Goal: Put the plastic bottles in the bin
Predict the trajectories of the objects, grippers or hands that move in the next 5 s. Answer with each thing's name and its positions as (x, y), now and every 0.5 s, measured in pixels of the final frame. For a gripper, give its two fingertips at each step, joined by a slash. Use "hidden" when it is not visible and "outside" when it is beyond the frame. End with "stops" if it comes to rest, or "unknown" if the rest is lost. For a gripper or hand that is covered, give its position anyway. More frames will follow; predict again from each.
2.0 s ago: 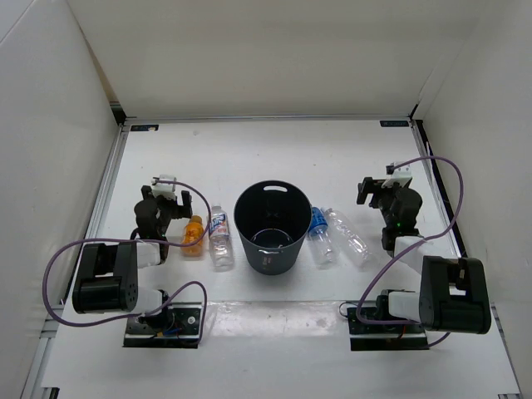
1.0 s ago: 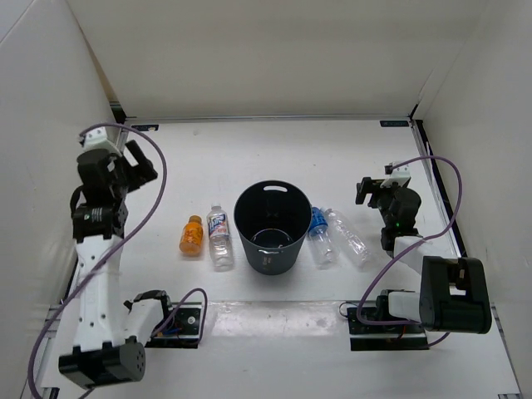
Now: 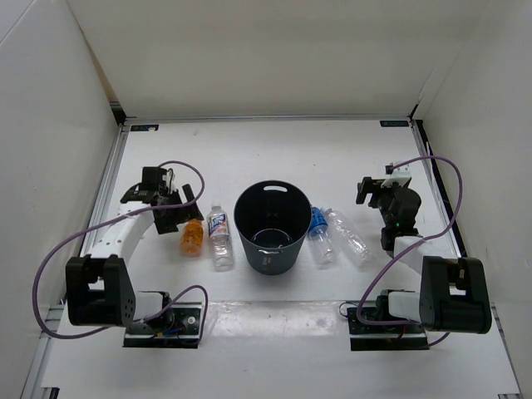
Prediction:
small orange bottle: (192, 236) (191, 232) (194, 167) (237, 156) (273, 216) (269, 243) (267, 240) stops
clear bottle with blue, white and orange label: (219, 237) (219, 237) (219, 237) (219, 237) (219, 237) (219, 237) (219, 237) (219, 236) (217, 234) (216, 227) (201, 176)
robot's left gripper: (179, 229)/(202, 218) (184, 238)/(203, 229) (169, 161)/(188, 152) (240, 149)/(261, 158) (274, 192)/(295, 204) (231, 141)/(265, 149) (147, 177)/(177, 164) (186, 226)/(212, 216) (202, 238)/(228, 232) (209, 233)/(231, 229) (182, 166)/(203, 157)

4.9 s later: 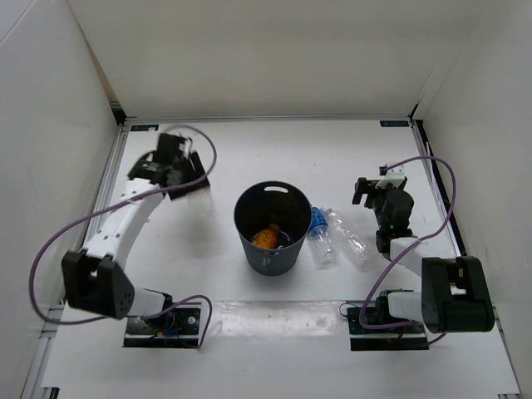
clear bottle with blue, white and orange label: (196, 185) (217, 146) (255, 147) (278, 178) (268, 219) (279, 228) stops
robot's left gripper: (189, 194)/(209, 187) (187, 126)/(209, 121) (253, 143)/(275, 151) (274, 184)/(292, 195) (261, 178)/(287, 193) (192, 138)/(224, 141) (175, 181)/(206, 179) (174, 180)/(205, 178) (174, 183)/(205, 180) (171, 188)/(202, 185) (169, 189)/(200, 186)
robot's right gripper: (357, 183)/(384, 183) (357, 183)/(384, 183) (358, 183)/(384, 183) (357, 183)/(383, 183) (357, 183)/(383, 183) (359, 177)/(387, 176) (358, 190)/(378, 183) (343, 233)/(361, 226) (344, 238)/(363, 230) (339, 248)/(358, 241) (343, 241)/(357, 237)

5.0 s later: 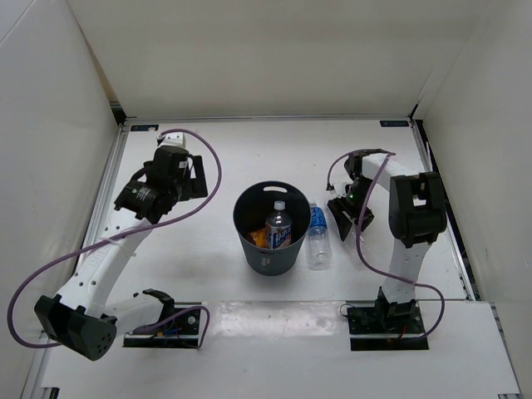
clear unlabelled bottle: (351, 230) (362, 197) (335, 142) (278, 192) (259, 220) stops
clear bottle with blue label: (318, 236) (318, 236) (318, 236) (318, 236) (318, 236) (318, 236) (318, 236) (318, 236) (316, 237) (320, 227) (323, 179)
robot's left gripper: (170, 189)/(200, 185) (171, 184)/(202, 181) (173, 181)/(203, 178) (166, 189)/(197, 185) (159, 199)/(190, 195) (160, 202)/(191, 198) (160, 204)/(190, 201) (152, 215)/(183, 210) (146, 226)/(177, 219) (142, 228)/(174, 221) (154, 211)/(184, 206)
robot's right gripper: (343, 240)/(357, 237) (352, 201)/(366, 198) (326, 155)/(340, 144) (270, 209)/(274, 193) (253, 204)/(260, 179) (300, 152)/(322, 138) (319, 202)/(341, 201) (312, 215)/(332, 218) (304, 217)/(323, 222) (305, 218)/(320, 221) (323, 131)/(339, 132)

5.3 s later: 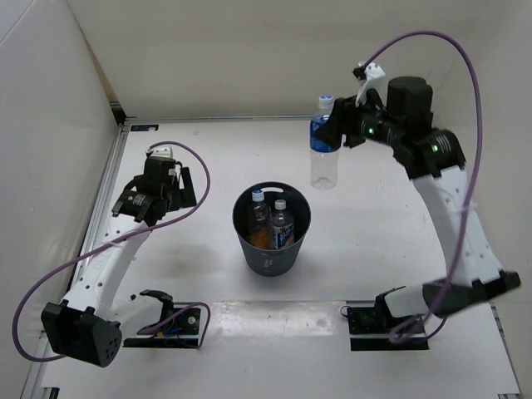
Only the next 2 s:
clear bottle with blue label: (324, 143) (281, 194) (258, 229) stops
robot's left gripper: (159, 202)/(188, 197) (159, 201)/(188, 196) (151, 214)/(181, 208) (147, 216)/(177, 209) (134, 230)/(161, 216)
robot's right gripper: (314, 133)/(330, 127) (272, 182)/(280, 166) (284, 163)/(305, 145) (364, 172)/(389, 178) (388, 192)/(415, 202)

